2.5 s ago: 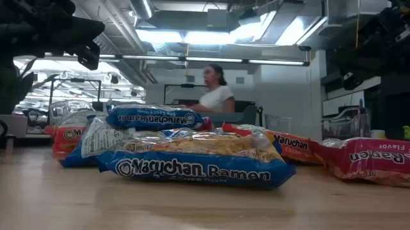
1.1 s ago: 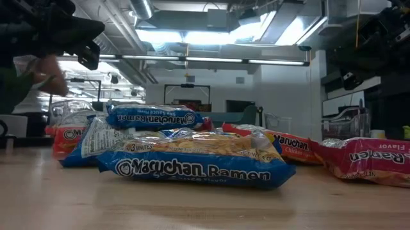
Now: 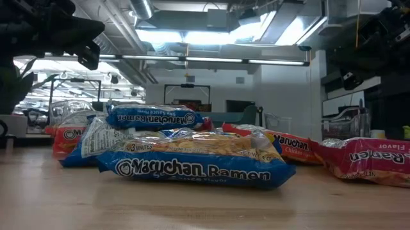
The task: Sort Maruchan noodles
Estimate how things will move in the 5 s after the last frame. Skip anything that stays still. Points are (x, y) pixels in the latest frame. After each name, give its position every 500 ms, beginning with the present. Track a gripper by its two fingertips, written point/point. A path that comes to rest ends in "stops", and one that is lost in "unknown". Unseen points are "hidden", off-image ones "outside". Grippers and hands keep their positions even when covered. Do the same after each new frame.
robot's left gripper: (103, 25)/(103, 25) (103, 25)/(103, 25) (103, 25)/(103, 25) (104, 23)/(103, 23) (103, 17)/(103, 17) (106, 1)/(106, 1) outside outside outside outside outside
robot's right gripper: (331, 62)/(331, 62) (331, 62)/(331, 62) (331, 62)/(331, 62) (326, 61)/(326, 61) (322, 59)/(322, 59) (316, 49)/(316, 50) (315, 31)/(315, 49) (319, 39)/(316, 53) (299, 29)/(289, 54) (296, 61)/(294, 75) (353, 141)/(343, 139)

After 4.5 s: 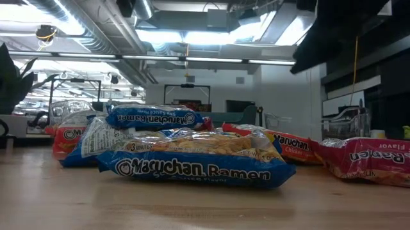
dark red beef ramen packet: (368, 161) (368, 161) (368, 161) (368, 161) (368, 161) (368, 161) (372, 162) (376, 163) (375, 161) (375, 157) (373, 146)
robot's left gripper: outside outside outside (317, 36)/(318, 34) (346, 88)/(346, 88) (334, 91)/(334, 91) (349, 123)/(349, 123) (330, 155)/(330, 155) (319, 168)/(319, 168) (315, 173)/(315, 173) (310, 181)/(310, 181)
robot's right gripper: (296, 61)/(294, 75) (353, 141)/(343, 139) (402, 109)/(386, 118) (398, 75)/(408, 96) outside outside outside outside outside (398, 115)/outside (384, 112)/outside

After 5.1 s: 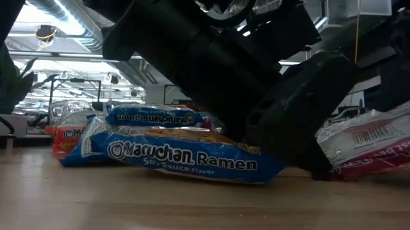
dark red beef ramen packet: (373, 144) (366, 131) (336, 94) (305, 57) (299, 76) (300, 111) (300, 128) (302, 126) (307, 140) (309, 144) (309, 144)
robot's left gripper: (309, 181)/(309, 181) (316, 147)/(316, 147) outside outside outside outside outside outside outside (148, 3)/(148, 3) (140, 90)/(140, 90)
robot's right gripper: (375, 112)/outside (374, 123)/(386, 136) (326, 34)/(333, 48) (292, 38)/(299, 42) (293, 79)/(299, 81) (295, 112)/(301, 116) (293, 129)/(300, 133) (293, 123)/(307, 129) (299, 107)/(314, 110) (271, 65)/(283, 75) (236, 57)/(247, 76)

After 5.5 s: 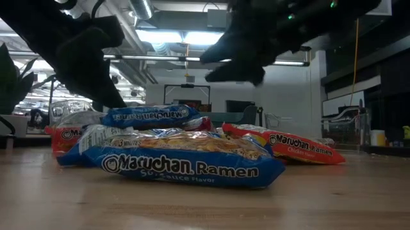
blue soy sauce ramen packet: (185, 160) (187, 160) (190, 160) (193, 161) (200, 163) (222, 167) (237, 171) stops
blue soy sauce ramen packet: (150, 116) (149, 116) (147, 116) (144, 118) (145, 118) (140, 91) (149, 77) (181, 90) (193, 104) (193, 111) hidden
blue ramen packet with white label: (110, 146) (112, 147) (113, 147) (117, 147) stops
orange chicken ramen packet: (282, 144) (282, 144) (282, 144) (285, 144) (293, 144) (299, 144) stops
blue soy sauce ramen packet: (214, 146) (216, 146) (217, 146) (222, 147) (229, 147) (242, 149) (250, 149) stops
robot's left gripper: (126, 110)/(126, 110) (125, 111)/(125, 111) (125, 112)/(125, 112) (125, 112)/(125, 112) (125, 112)/(125, 112) (131, 78)/(131, 78) (124, 4)/(124, 4) outside stops
robot's right gripper: (201, 62)/(206, 78) (178, 93)/(175, 77) (174, 125)/(169, 98) (171, 128)/(163, 107) (167, 130)/(164, 116) (165, 109)/(163, 100) (176, 74)/(177, 69) (200, 90)/(203, 86) (205, 112)/(207, 109) (204, 123)/(205, 118) (204, 120)/(205, 111)

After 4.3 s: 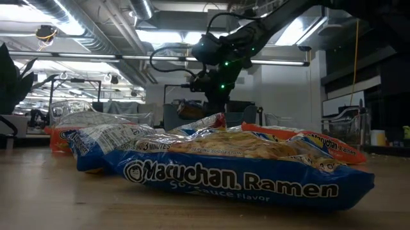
orange chicken ramen packet: (90, 134) (90, 134) (90, 134) (90, 134) (90, 134) (101, 128) (104, 126) (103, 127) stops
robot's left gripper: outside outside outside (90, 58)/(90, 58) (85, 97)/(85, 97) (78, 124)/(78, 124) (76, 128)/(76, 128) (76, 128)/(76, 128) (78, 128)/(78, 128) (79, 127)/(79, 127) (81, 126)/(81, 126)
robot's right gripper: (206, 121)/(208, 117) (203, 125)/(205, 117) (198, 99)/(199, 97) (165, 67)/(169, 79) (142, 78)/(153, 90) (133, 80)/(145, 95) (121, 83)/(133, 96) (113, 96)/(126, 109) (107, 111)/(123, 127) (105, 105)/(122, 123) (101, 108)/(120, 125)

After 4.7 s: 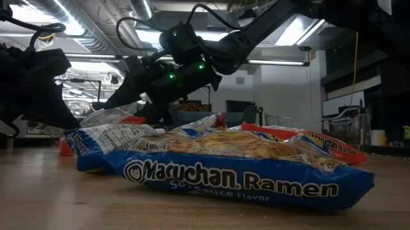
orange chicken ramen packet: (102, 130) (103, 130) (104, 130) (107, 106) (122, 70) (138, 68) (123, 87) (121, 96) (118, 125) (117, 131) (117, 131)
robot's left gripper: (79, 127)/(79, 127) (83, 124)/(83, 124) (83, 125)/(83, 125) (86, 80)/(86, 80) outside outside outside outside outside outside (107, 82)/(107, 82)
robot's right gripper: (104, 106)/(122, 123) (101, 112)/(119, 127) (103, 124)/(110, 131) (108, 93)/(112, 100) (122, 63)/(127, 69) (141, 60)/(146, 65) (128, 78)/(134, 83) (123, 85)/(129, 90) (127, 88)/(138, 97) (160, 42)/(169, 47) outside

